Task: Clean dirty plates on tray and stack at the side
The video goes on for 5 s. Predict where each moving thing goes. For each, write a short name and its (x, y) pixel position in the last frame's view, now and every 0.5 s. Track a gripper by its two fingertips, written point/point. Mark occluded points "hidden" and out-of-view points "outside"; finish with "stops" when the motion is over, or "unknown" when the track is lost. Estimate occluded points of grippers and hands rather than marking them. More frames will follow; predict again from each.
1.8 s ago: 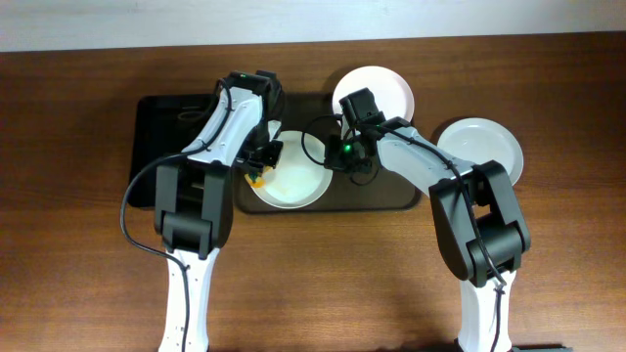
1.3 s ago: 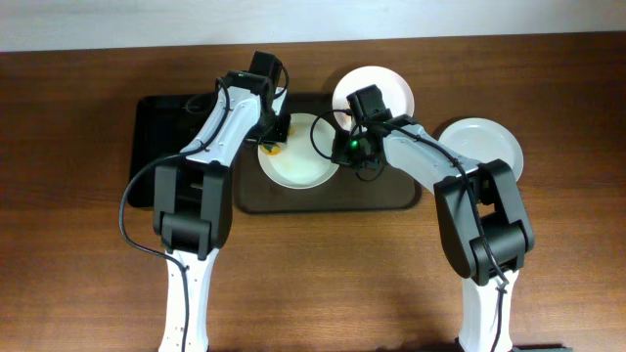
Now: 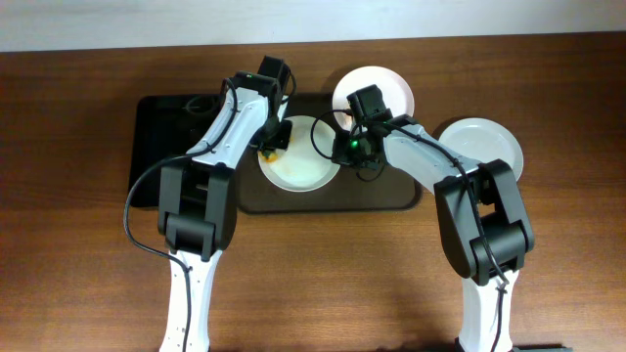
pale green plate: (299, 154) (298, 156) (298, 156) (299, 161) (299, 158) (304, 154) (313, 150) (343, 133) (338, 115) (340, 110) (395, 128)
yellow and green sponge: (274, 148) (289, 171) (299, 143) (283, 172) (284, 156) (278, 136) (265, 121) (254, 115) stops
robot's left gripper: (271, 151)/(271, 151) (295, 178)/(295, 178) (300, 147)/(300, 147) (274, 181)/(274, 181) (303, 162)/(303, 162) (273, 172)/(273, 172) (276, 129)/(276, 129) (258, 120)/(258, 120) (256, 117)/(256, 117) stops
robot's right gripper: (339, 158)/(339, 158) (338, 158)/(339, 158) (338, 158)/(339, 158) (338, 158)/(338, 158) (338, 158)/(338, 158) (338, 158)/(338, 158) (341, 164)/(341, 164) (390, 135)/(390, 135) (372, 130)/(373, 130) (374, 127)/(375, 127) (437, 131)/(437, 131)

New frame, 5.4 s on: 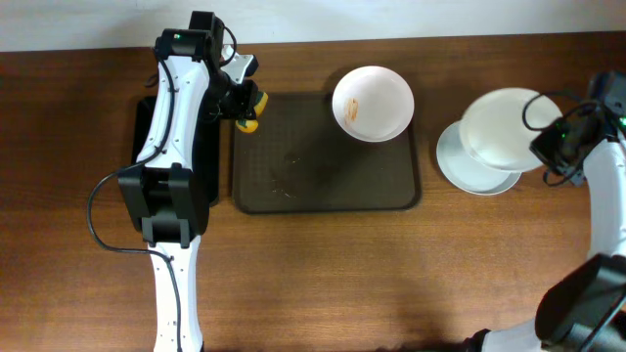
pale green plate: (511, 130) (490, 144) (474, 154) stops
pinkish white plate: (373, 104) (373, 104) (373, 104) (373, 104) (373, 104) (345, 128) (324, 148) (318, 154) (311, 149) (308, 142) (310, 140)
yellow and green sponge: (251, 112) (251, 112) (251, 111) (251, 111) (251, 110) (251, 110) (251, 109) (251, 109) (255, 110) (265, 110) (280, 126)
robot's left gripper: (254, 117)/(254, 117) (254, 116)/(254, 116) (254, 116)/(254, 116) (254, 115)/(254, 115) (254, 115)/(254, 115) (254, 115)/(254, 115) (254, 115)/(254, 115) (255, 113)/(255, 113) (258, 114)/(258, 114) (262, 115)/(262, 115) (289, 139)/(289, 139)
robot's right gripper: (547, 154)/(547, 154) (520, 174)/(520, 174) (500, 172)/(519, 186) (413, 111)/(433, 122) (393, 132)/(402, 138) (392, 143)/(392, 143) (346, 165)/(366, 171) (344, 129)/(366, 126) (340, 137)/(347, 136) (346, 144)/(346, 144) (348, 149)/(349, 149)

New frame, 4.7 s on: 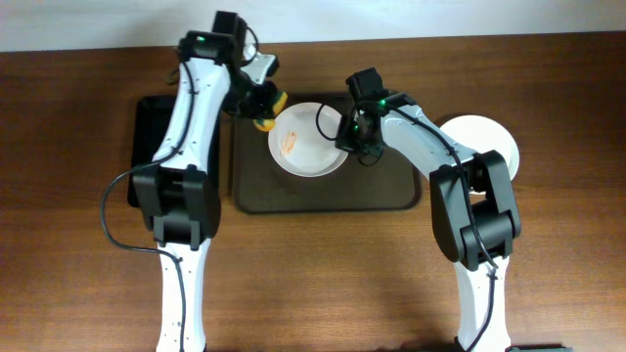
yellow and green sponge: (270, 110) (287, 137) (294, 130) (297, 137) (299, 148) (302, 148) (305, 146) (297, 141) (287, 148) (313, 153) (305, 142)
robot's left gripper: (273, 115)/(273, 115) (290, 143)/(290, 143) (304, 138)/(304, 138) (279, 157)/(279, 157) (303, 160)/(303, 160) (283, 132)/(283, 132) (301, 166)/(301, 166) (291, 132)/(291, 132) (286, 162)/(286, 162) (320, 159)/(320, 159) (309, 148)/(309, 148)

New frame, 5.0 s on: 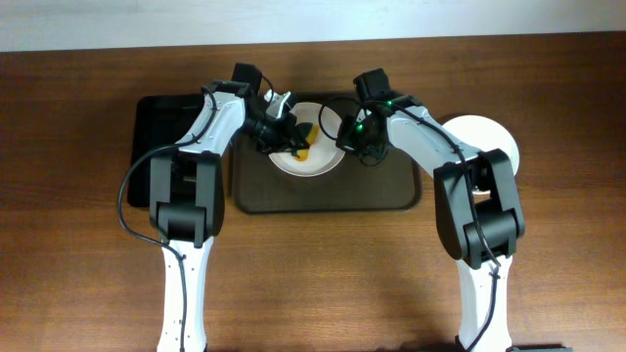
pinkish white plate: (307, 139) (307, 142) (307, 139) (308, 139) (310, 136) (327, 126) (344, 116) (359, 118) (374, 128) (431, 137) (480, 149)
yellow and green sponge: (305, 142) (327, 141) (297, 133) (290, 149) (313, 147) (296, 140) (279, 134) (272, 131) stops
robot's left gripper: (309, 148)/(309, 148) (334, 147)/(334, 147) (303, 133)/(303, 133) (300, 158)/(300, 158) (306, 149)/(306, 149) (262, 131)/(262, 131) (273, 135)/(273, 135) stops
robot's right gripper: (344, 148)/(344, 148) (345, 149)/(345, 149) (345, 149)/(345, 149) (345, 149)/(345, 149) (345, 150)/(345, 150) (379, 146)/(379, 146) (395, 129)/(395, 129) (394, 112)/(395, 112) (390, 126)/(390, 126) (487, 143)/(487, 143) (521, 181)/(521, 181)

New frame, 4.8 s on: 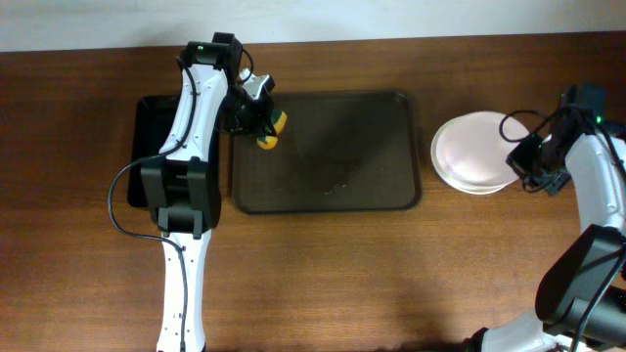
yellow and green sponge: (272, 130) (278, 131) (279, 131) (238, 117) (190, 122) (184, 149) (191, 160) stops
robot's left gripper: (276, 135)/(276, 135) (283, 137)/(283, 137) (283, 137)/(283, 137) (253, 130)/(253, 130) (181, 105)/(181, 105) (188, 151)/(188, 151) (169, 160)/(210, 154) (151, 126)/(197, 119) stops
robot's right gripper: (520, 173)/(520, 173) (516, 185)/(516, 185) (487, 170)/(508, 188) (458, 135)/(489, 156) (384, 136)/(427, 147) (383, 136)/(426, 147) (383, 136)/(426, 147) (391, 131)/(438, 139) (429, 125)/(485, 131) (438, 126)/(497, 132) (460, 163)/(522, 163)

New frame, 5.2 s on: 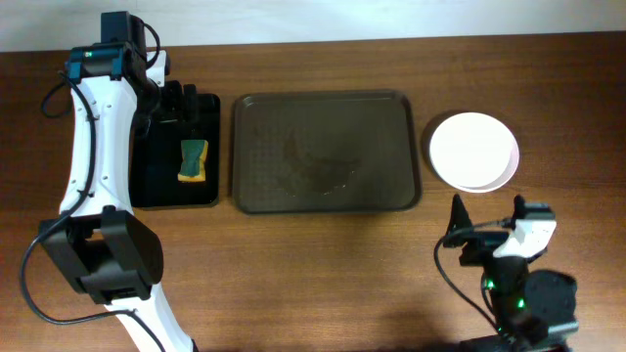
robot's left gripper: (149, 122)/(196, 115) (149, 122)/(196, 115) (149, 122)/(196, 115) (149, 122)/(196, 115) (74, 80)/(145, 75) (94, 178)/(161, 171) (121, 221)/(180, 213) (136, 227)/(191, 221) stops
robot's right gripper: (457, 194)/(514, 195) (450, 204)/(502, 204) (436, 214)/(485, 211) stops

